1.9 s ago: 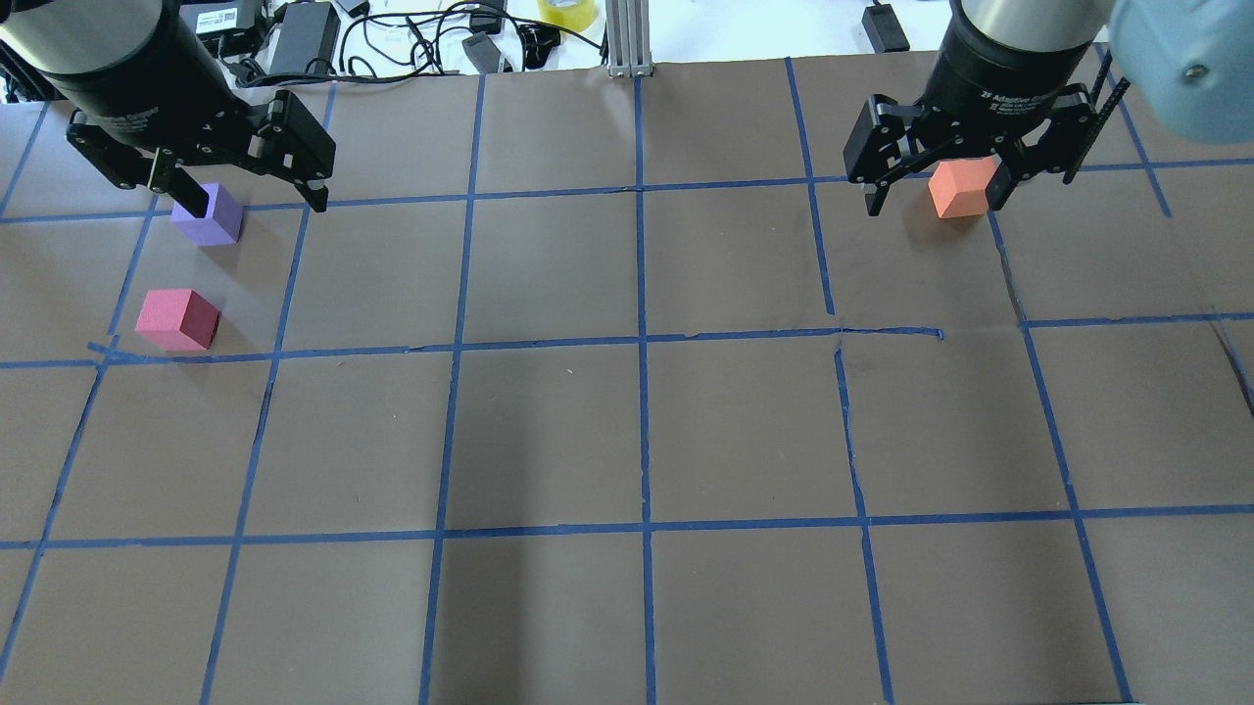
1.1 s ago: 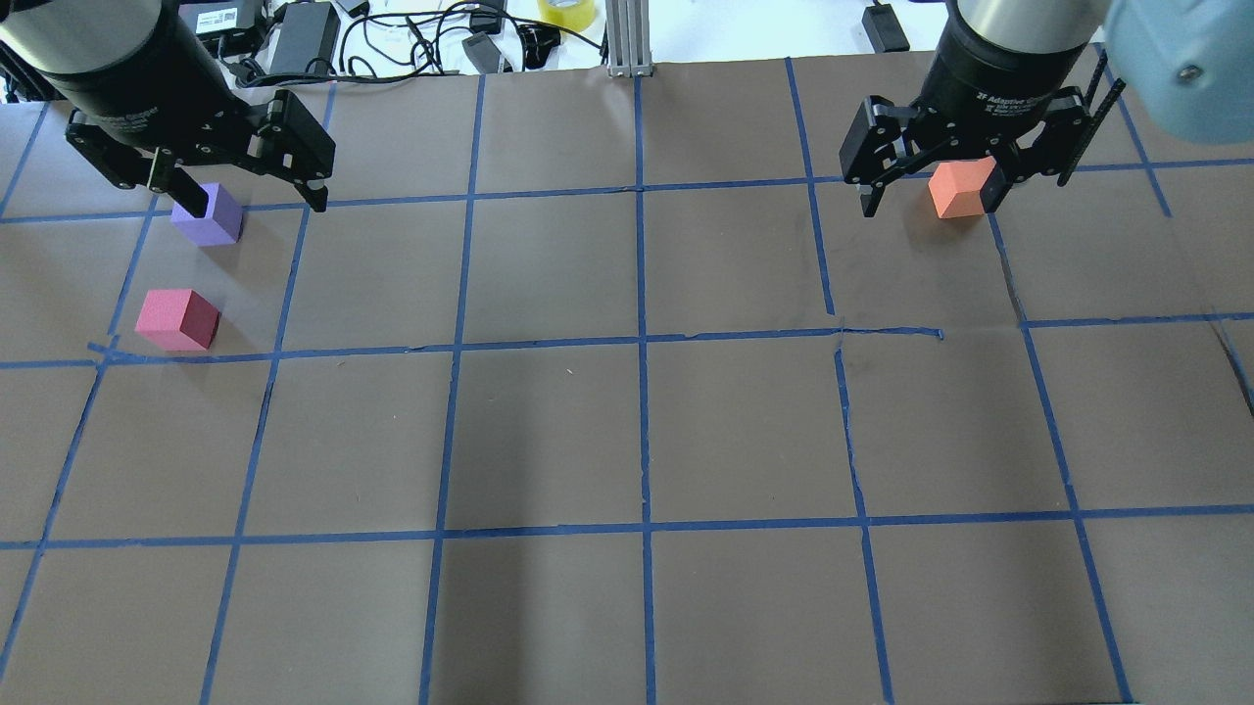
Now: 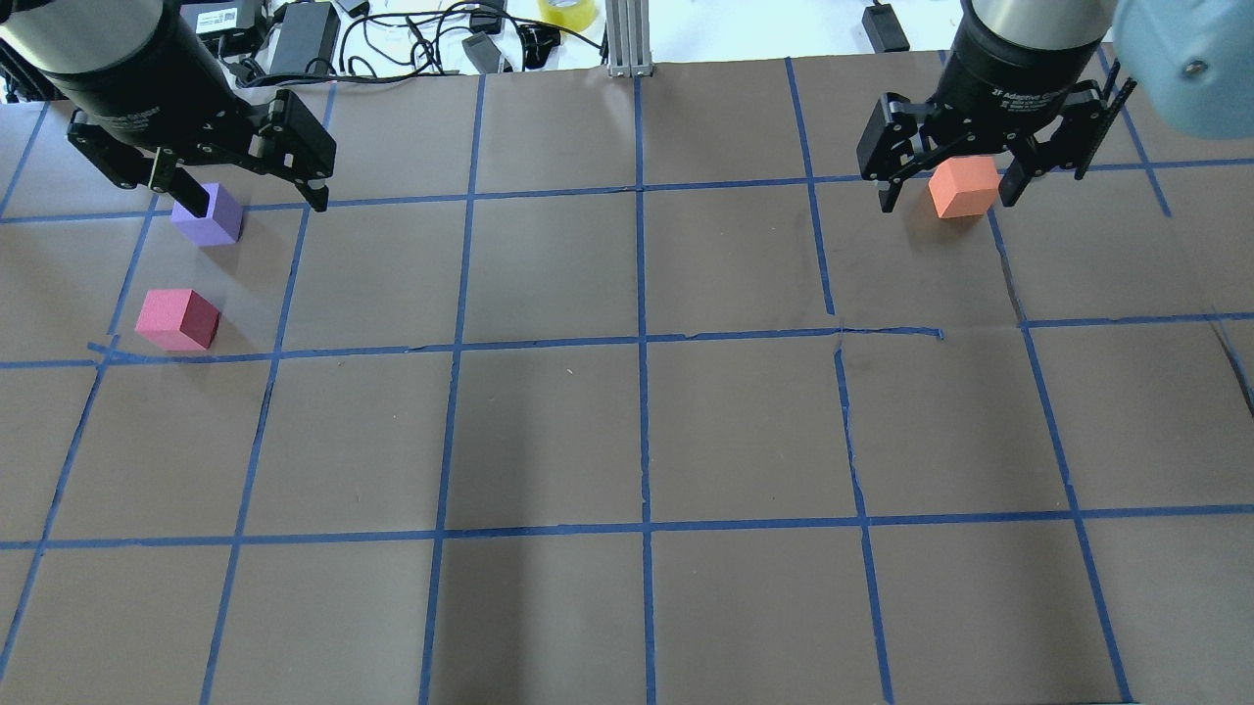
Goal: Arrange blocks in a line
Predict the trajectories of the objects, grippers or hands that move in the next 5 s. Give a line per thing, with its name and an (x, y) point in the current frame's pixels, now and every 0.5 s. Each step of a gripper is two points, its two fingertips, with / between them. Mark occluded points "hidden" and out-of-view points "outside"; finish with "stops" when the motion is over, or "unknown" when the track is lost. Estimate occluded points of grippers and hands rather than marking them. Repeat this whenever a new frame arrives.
orange block: (964, 186) (964, 186) (964, 186) (964, 186) (964, 186) (964, 186) (964, 186) (965, 179) (938, 162) (825, 163) (720, 192)
robot's right gripper: (893, 203)/(1003, 197) (967, 182)/(1074, 173) (1002, 152)/(1092, 133) (967, 171)/(1038, 158) (950, 177)/(1016, 164) (944, 185)/(1008, 173) (941, 190)/(1004, 179) (952, 185)/(994, 179) (936, 153)/(977, 149) (796, 160)/(839, 162) (685, 190)/(727, 194)

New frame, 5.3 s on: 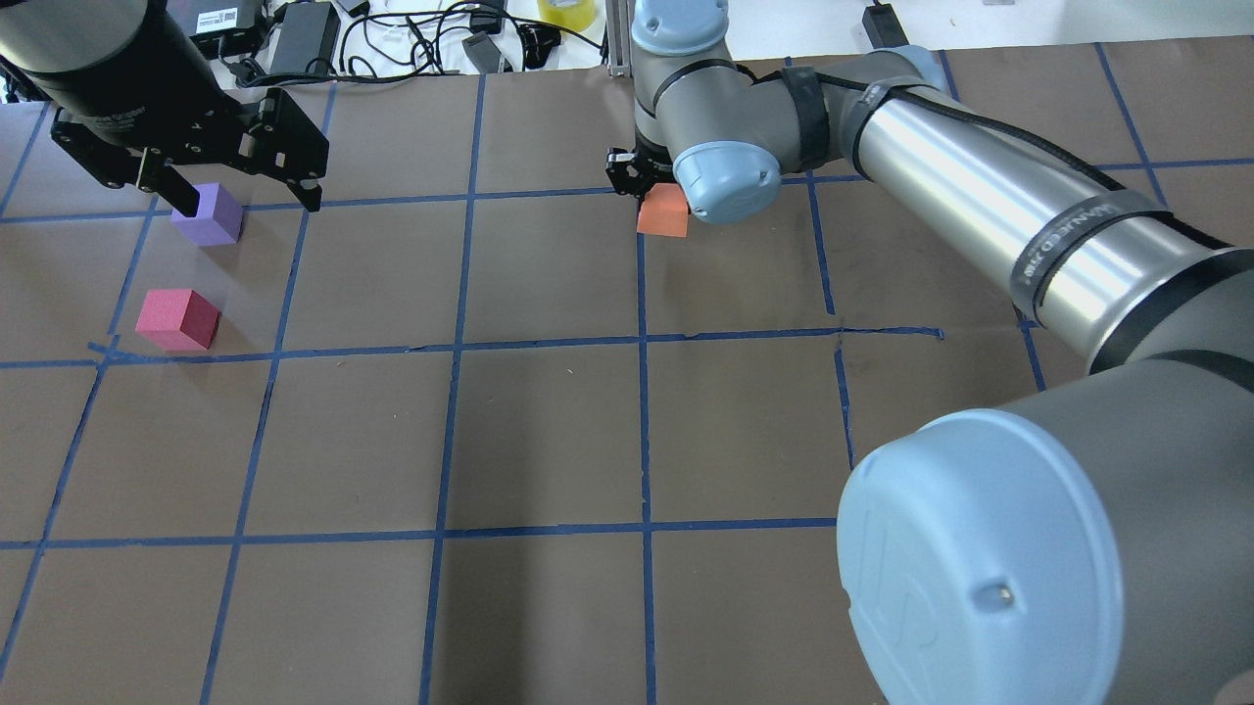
orange block: (664, 208) (629, 219) (621, 217) stops
robot's left gripper: (201, 208)/(313, 202) (201, 209)/(313, 202) (200, 210)/(312, 203) (201, 210)/(313, 203) (201, 211)/(313, 204) (202, 212)/(314, 206) (208, 219)/(318, 212) (219, 237)/(327, 231) (270, 208)/(370, 188) (380, 161)/(463, 139) (483, 185)/(555, 170)
robot's right gripper: (647, 204)/(688, 207) (613, 220)/(653, 219) (606, 220)/(644, 218) (603, 221)/(641, 220) (601, 221)/(641, 220) (582, 201)/(649, 199) (642, 156)/(719, 151) (794, 123)/(885, 114) (838, 129)/(935, 121) (851, 137)/(951, 123) (857, 140)/(957, 123)

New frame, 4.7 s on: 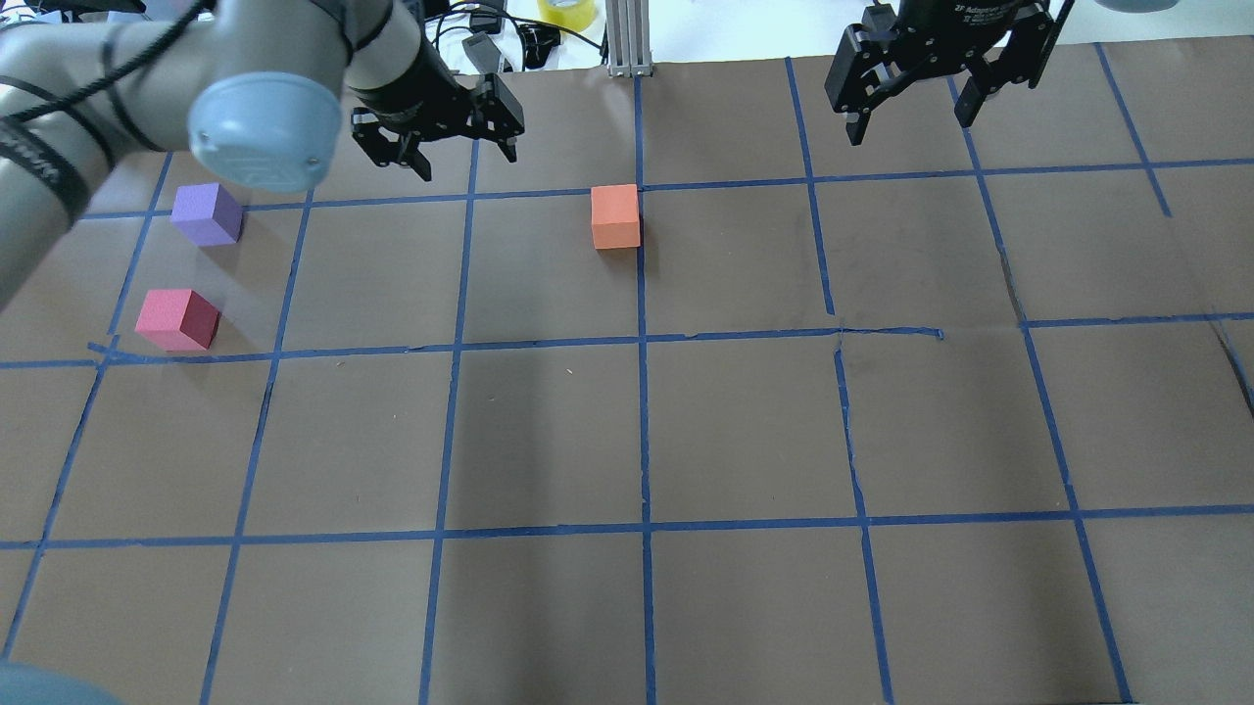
orange block: (615, 217) (615, 217) (615, 217) (615, 217) (614, 215) (587, 200) (448, 181) (295, 188) (213, 218) (185, 230) (182, 242)
robot's left gripper: (429, 170)/(507, 151) (513, 185)/(583, 172) (564, 198)/(628, 189) (581, 206)/(643, 197) (595, 215)/(641, 210) (584, 196)/(623, 194) (447, 166)/(488, 163) (278, 191)/(319, 188) (195, 221)/(234, 221) (175, 225)/(213, 228) (172, 240)/(209, 241)
robot's right gripper: (857, 137)/(958, 121) (853, 152)/(953, 136) (857, 168)/(959, 153) (856, 142)/(959, 126) (856, 158)/(960, 143) (861, 165)/(966, 150) stops

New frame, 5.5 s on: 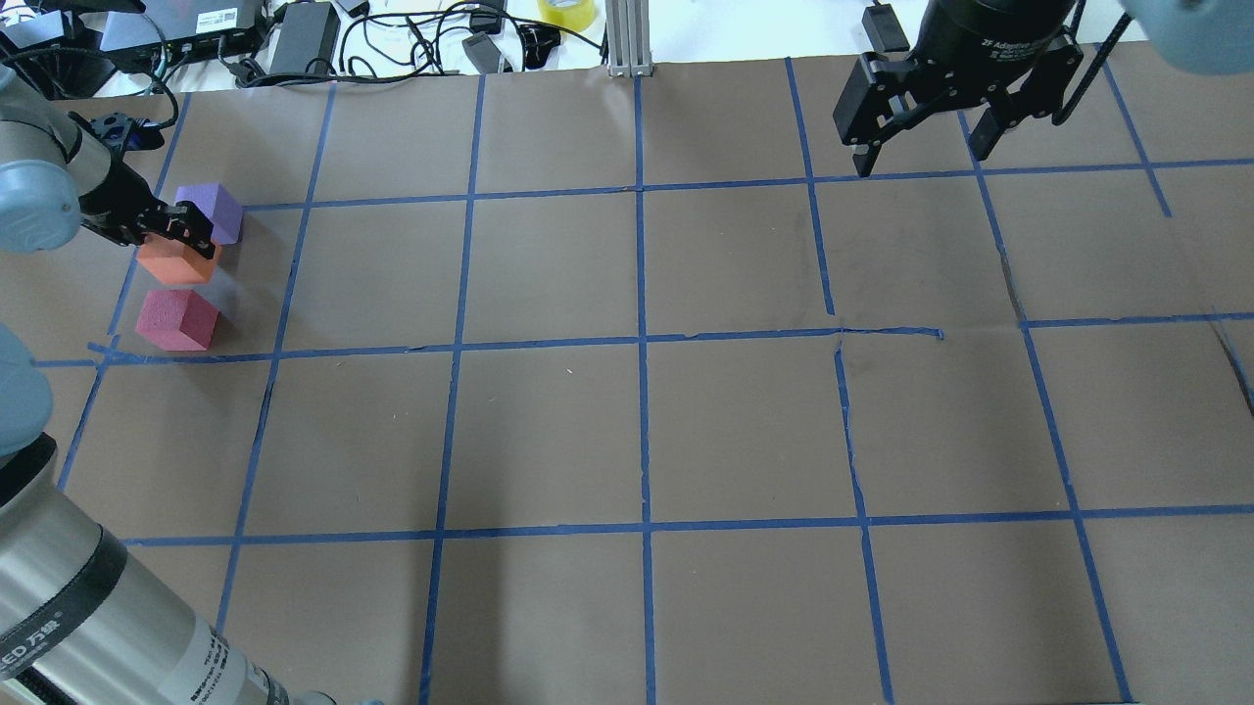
orange block: (178, 255) (184, 258) (189, 261) (188, 262) (186, 265) (184, 268) (176, 276) (183, 276) (189, 275) stops
robot's right gripper: (865, 167)/(971, 152) (864, 165)/(970, 150) (863, 163)/(969, 149) (863, 161)/(969, 146) (864, 161)/(970, 146) (864, 160)/(970, 145) (863, 159)/(969, 144) (865, 159)/(971, 143) (881, 159)/(988, 141) (888, 156)/(996, 136) (890, 152)/(1000, 132)

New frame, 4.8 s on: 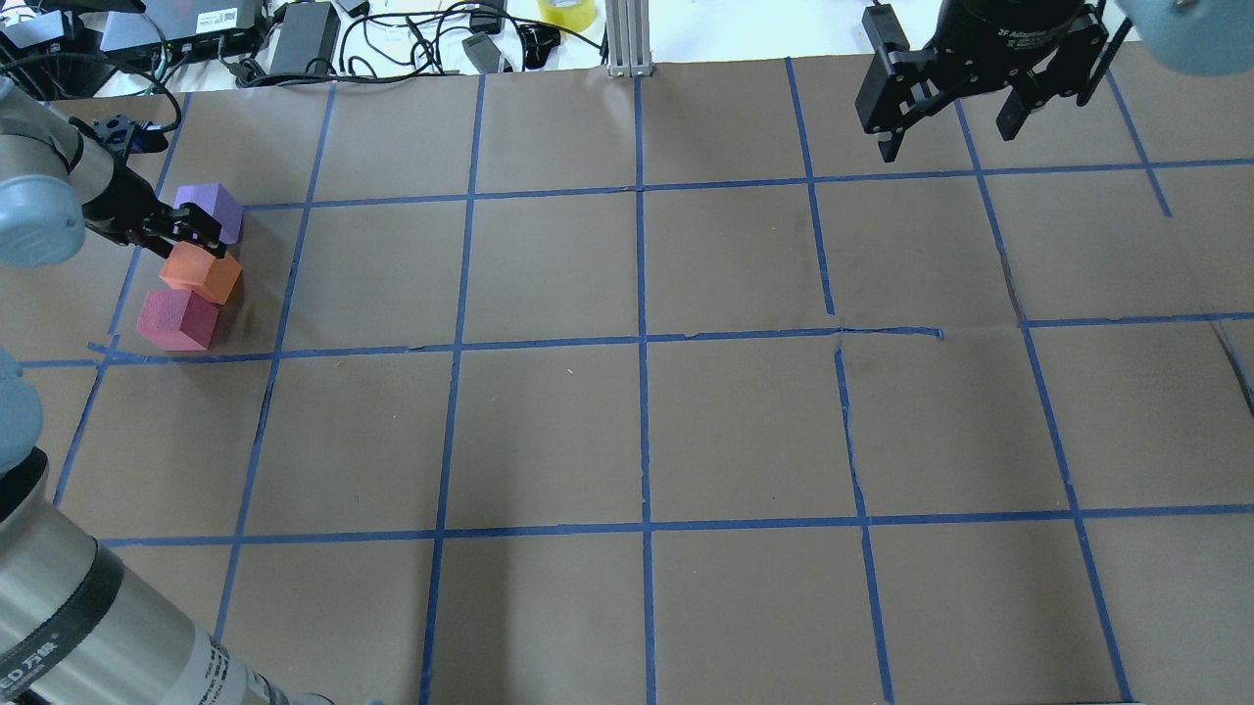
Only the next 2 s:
robot's left gripper: (174, 254)/(223, 253) (151, 203)/(211, 202) (209, 177)/(284, 174) (260, 182)/(348, 175) (218, 189)/(317, 181)

